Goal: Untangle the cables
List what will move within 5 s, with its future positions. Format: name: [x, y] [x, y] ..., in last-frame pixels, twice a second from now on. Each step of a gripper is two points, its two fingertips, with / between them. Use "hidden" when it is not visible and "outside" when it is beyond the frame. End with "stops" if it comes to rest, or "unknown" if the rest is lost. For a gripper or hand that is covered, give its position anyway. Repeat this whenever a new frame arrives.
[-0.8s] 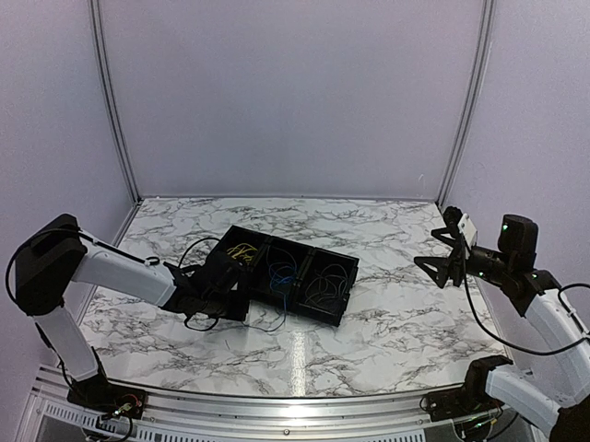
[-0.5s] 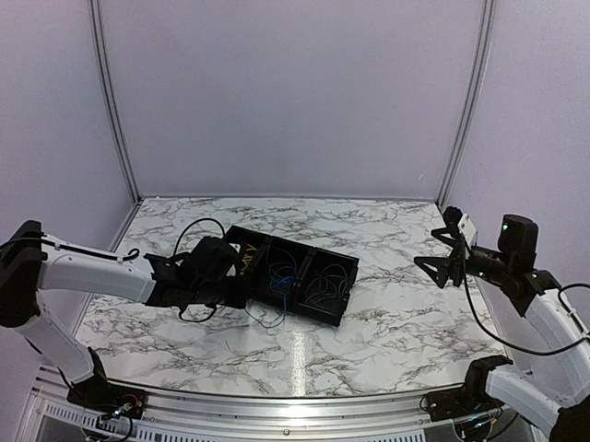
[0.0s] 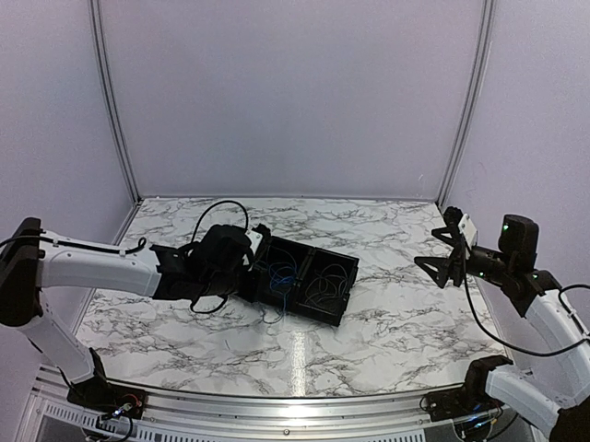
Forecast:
blue cable: [277, 288] [279, 282] [280, 280] [279, 282] [278, 284] [278, 284] [279, 284] [279, 284] [280, 283] [282, 277] [283, 275]
robot's left gripper: [264, 277]/[264, 277] [285, 234]/[285, 234] [283, 262]/[283, 262] [275, 265]/[285, 270] [261, 254]/[274, 261] [233, 302]/[248, 302] [252, 305]/[263, 302] [247, 306]/[260, 302] [256, 304]/[256, 304] [269, 273]/[270, 273] [276, 271]/[284, 271]

